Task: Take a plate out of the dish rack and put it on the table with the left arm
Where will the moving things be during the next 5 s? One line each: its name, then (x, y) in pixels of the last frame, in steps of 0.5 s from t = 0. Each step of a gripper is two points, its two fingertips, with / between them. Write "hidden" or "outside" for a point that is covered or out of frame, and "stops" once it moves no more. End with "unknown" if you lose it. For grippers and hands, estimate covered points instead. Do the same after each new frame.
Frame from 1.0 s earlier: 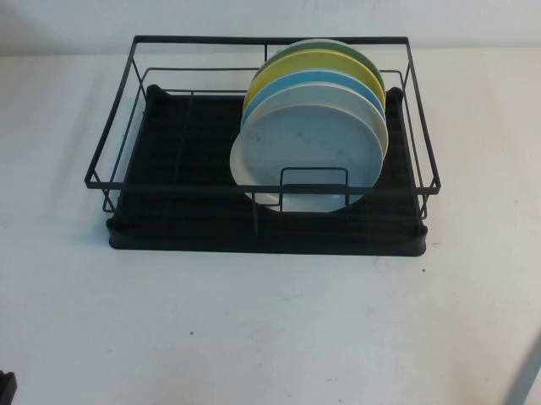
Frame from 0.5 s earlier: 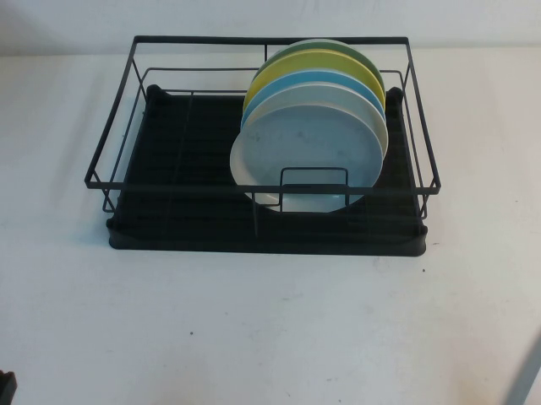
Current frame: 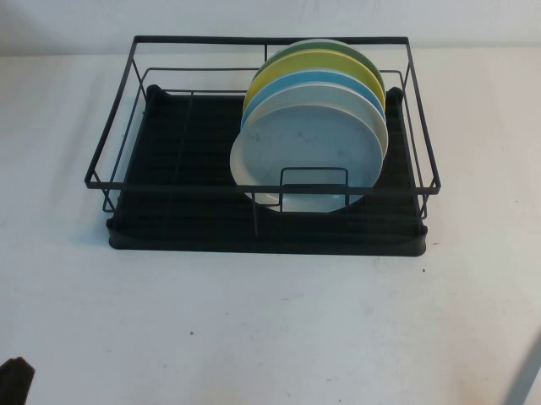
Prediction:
grey plate: (306, 159) (306, 159) (306, 159) (306, 159) (307, 155) (311, 135) (315, 116) (303, 144) (266, 243) (239, 321) (248, 317)
left gripper: (32, 369)/(19, 359) (63, 311)/(67, 285) (93, 254)/(115, 212) (143, 196)/(177, 145) (249, 145)/(275, 112) (261, 133)/(290, 91) (272, 121)/(305, 69) (263, 145)/(291, 97) (225, 225)/(234, 197) (189, 286)/(186, 270) (164, 277)/(177, 231)

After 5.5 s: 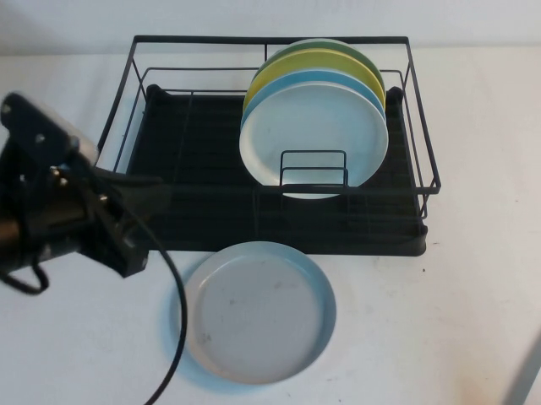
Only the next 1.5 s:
left gripper: (139, 268)/(167, 192) (14, 389)/(43, 231) outside outside

